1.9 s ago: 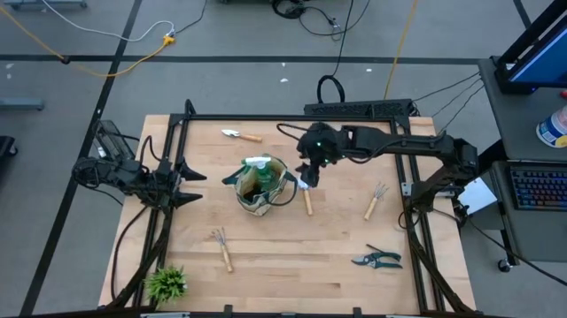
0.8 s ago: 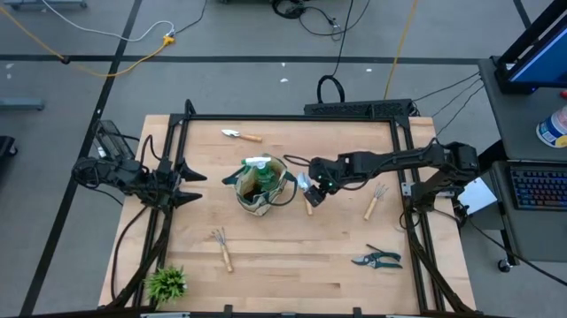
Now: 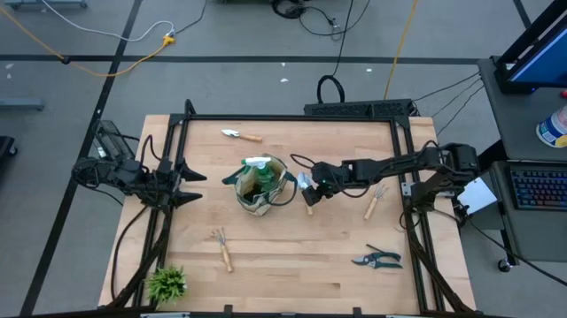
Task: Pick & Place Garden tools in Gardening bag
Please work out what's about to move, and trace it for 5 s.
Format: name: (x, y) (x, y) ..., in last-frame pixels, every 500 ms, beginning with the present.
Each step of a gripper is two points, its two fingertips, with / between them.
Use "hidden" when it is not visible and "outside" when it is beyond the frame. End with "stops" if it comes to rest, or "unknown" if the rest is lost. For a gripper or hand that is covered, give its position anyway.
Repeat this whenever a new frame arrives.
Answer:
robot's right gripper: (304, 197)/(313, 193) (303, 196)/(311, 191) (310, 209)/(312, 198) (316, 210)/(311, 198) (313, 205)/(305, 196) (310, 206)/(302, 197) (310, 203)/(301, 196) (305, 204)/(299, 198) (301, 201)/(296, 194) (304, 209)/(299, 202) (309, 206)/(308, 204)

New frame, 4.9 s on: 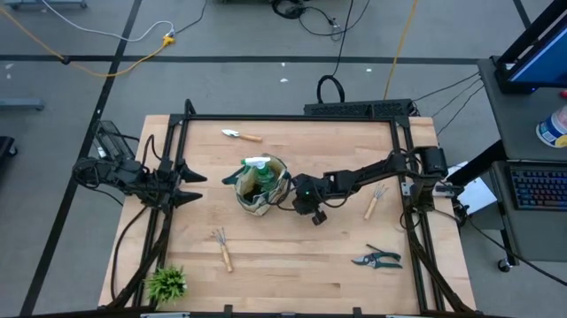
wooden-handled trowel: hidden hidden (347, 218) (299, 217) (287, 176) (282, 165) (261, 175) (248, 181) (247, 182) stops
robot's right gripper: (308, 206)/(306, 203) (325, 211)/(324, 208) (325, 221)/(325, 218) (290, 211)/(289, 209) (287, 165)/(287, 163) (277, 155)/(278, 153) (243, 170)/(244, 166) (241, 173)/(241, 170) (239, 176)/(240, 173) (240, 173)/(241, 170) (239, 177)/(240, 173)

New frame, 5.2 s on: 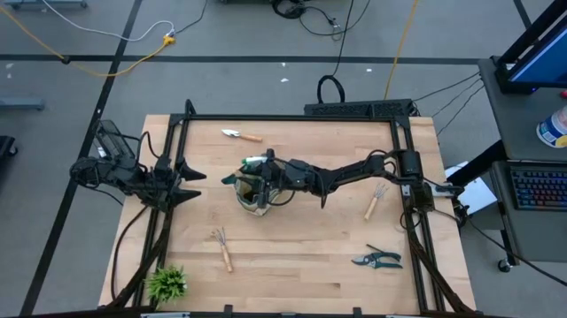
robot's right gripper: (239, 178)/(240, 173) (238, 180)/(240, 171) (240, 172)/(242, 161) (262, 164)/(265, 155) (290, 170)/(290, 170) (313, 192)/(313, 192) (341, 207)/(341, 207) (368, 218)/(368, 218) (376, 218)/(376, 218) (375, 215)/(373, 213) (380, 217)/(372, 208)

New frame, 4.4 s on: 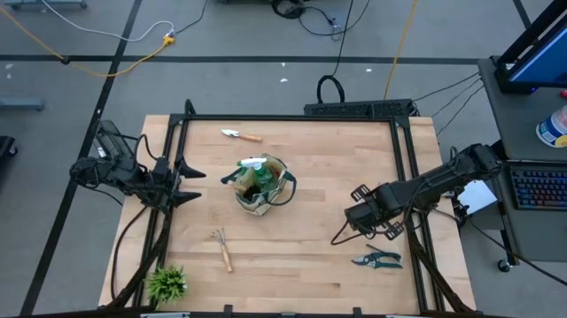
wooden-handled garden fork: (375, 201) (375, 201) (375, 201) (375, 201) (375, 201) hidden hidden hidden hidden (283, 177) (281, 179)
robot's right gripper: (374, 215)/(374, 214) (378, 217)/(371, 209) (377, 209)/(369, 201) (373, 216)/(366, 207) (368, 218)/(362, 211) (365, 216)/(363, 213) (347, 203)/(344, 200) (310, 171)/(310, 168) (283, 157)/(284, 154) (287, 175)/(285, 171) (294, 172)/(292, 167)

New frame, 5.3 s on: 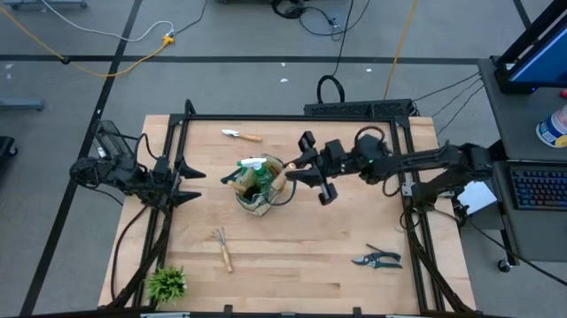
wooden-handled garden fork: (280, 181) (267, 175) (258, 174) (256, 179) (254, 185) (255, 188) (253, 189) (248, 193) stops
robot's right gripper: (286, 171)/(285, 166) (265, 152)/(266, 149) (246, 165)/(248, 161) (248, 168)/(250, 164) (246, 182)/(247, 179) (249, 187)/(250, 182) (249, 189)/(251, 180) (245, 189)/(249, 174) (240, 182)/(245, 168) (240, 178)/(242, 171) (241, 178)/(241, 177)

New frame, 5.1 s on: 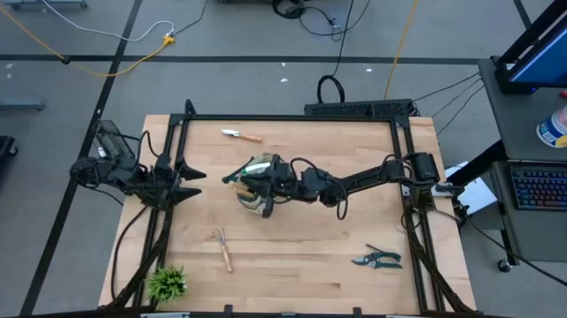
robot's left gripper: (207, 176)/(202, 191) (205, 165)/(204, 178) (212, 155)/(219, 169) (215, 128)/(227, 144) (231, 112)/(240, 128) (241, 113)/(248, 126) (249, 118)/(253, 130) (247, 126)/(249, 139) (249, 129)/(249, 143) (250, 132)/(250, 145) (253, 133)/(253, 146)
robot's right gripper: (241, 177)/(241, 176) (252, 177)/(252, 177) (302, 164)/(302, 164) (327, 157)/(327, 157) (329, 158)/(329, 158) (329, 158)/(329, 158) (330, 156)/(330, 156) (331, 150)/(331, 150) stops

